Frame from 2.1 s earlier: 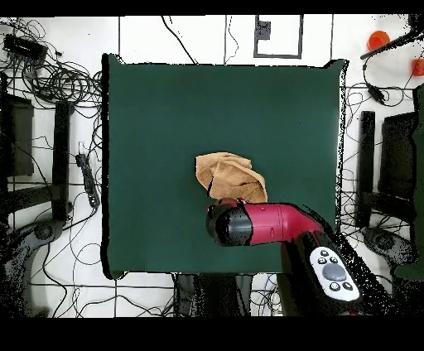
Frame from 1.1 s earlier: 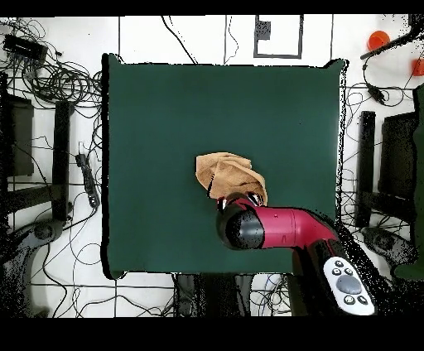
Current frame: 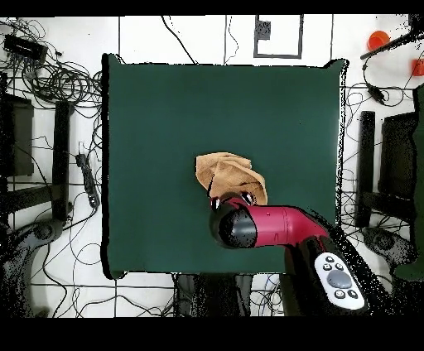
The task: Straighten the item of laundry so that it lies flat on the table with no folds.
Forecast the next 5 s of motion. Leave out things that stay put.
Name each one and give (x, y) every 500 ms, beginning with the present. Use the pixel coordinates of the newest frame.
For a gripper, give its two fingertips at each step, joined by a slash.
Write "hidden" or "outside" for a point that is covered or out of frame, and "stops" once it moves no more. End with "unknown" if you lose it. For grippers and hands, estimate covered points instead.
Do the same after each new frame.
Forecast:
gripper: (226, 198)/(239, 196) (224, 198)/(237, 195) (214, 196)/(227, 193) (210, 192)/(223, 189) (209, 194)/(221, 191) (204, 198)/(216, 194) (207, 197)/(219, 193) (210, 196)/(220, 194) (217, 197)/(217, 197) (217, 196)/(217, 196) (213, 190)/(213, 190)

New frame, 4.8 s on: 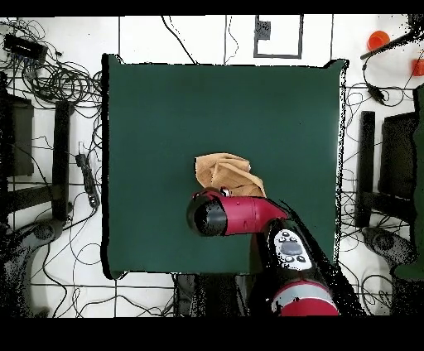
tan towel: (232, 185) (232, 182) (234, 178) (237, 174) (239, 167) (241, 163) (245, 159) (249, 153) (250, 149) stops
gripper: (214, 194)/(214, 194) (214, 181)/(214, 181) (220, 168)/(220, 168) (234, 152)/(234, 152) (243, 135)/(243, 135) (257, 123)/(257, 123) (267, 117)/(267, 117) (273, 111)/(273, 111) (274, 107)/(274, 107) stops

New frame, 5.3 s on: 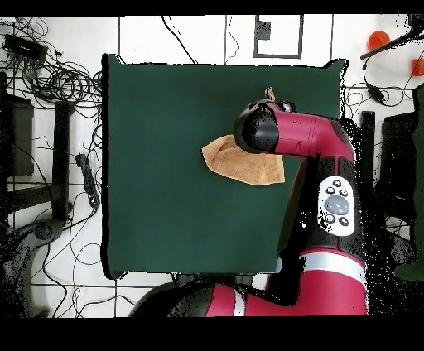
gripper: (276, 107)/(276, 107) (272, 109)/(272, 109) (267, 115)/(267, 115) (264, 117)/(264, 117) (259, 117)/(271, 116) (258, 116)/(271, 116) (258, 116)/(271, 116) (259, 116)/(272, 116) (263, 110)/(277, 110) (266, 101)/(281, 101) (263, 99)/(278, 99)

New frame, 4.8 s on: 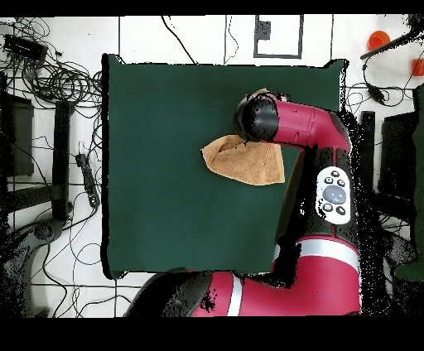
gripper: (264, 100)/(279, 100) (255, 96)/(269, 96) (245, 91)/(259, 92) (240, 88)/(254, 90) (229, 86)/(244, 87) (218, 83)/(233, 85) (221, 82)/(235, 84) (222, 90)/(236, 92) (220, 98)/(234, 101) (216, 100)/(230, 105) (208, 101)/(222, 106)

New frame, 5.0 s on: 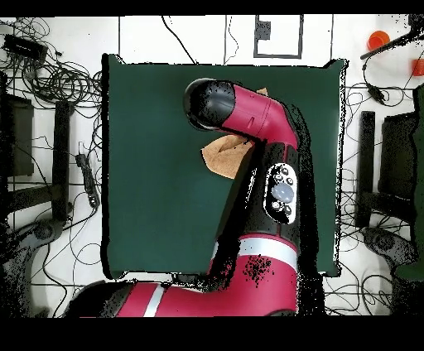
gripper: (208, 101)/(222, 106) (205, 113)/(219, 117) (205, 124)/(218, 129) (204, 130)/(217, 135) (205, 129)/(218, 133) (206, 127)/(219, 132) (206, 130)/(219, 135) (206, 132)/(219, 137) (206, 130)/(218, 135) (205, 131)/(217, 135) (205, 136)/(217, 140)

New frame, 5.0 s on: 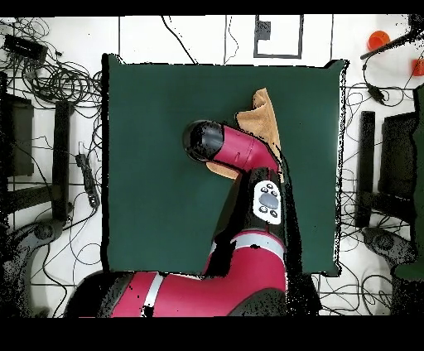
gripper: (205, 136)/(217, 140) (204, 138)/(216, 142) (201, 144)/(213, 148) (199, 150)/(211, 154) (199, 151)/(211, 155) (199, 151)/(211, 155) (200, 151)/(212, 155) (200, 149)/(212, 153) (200, 149)/(212, 153) (206, 150)/(206, 150) (206, 150)/(206, 150)

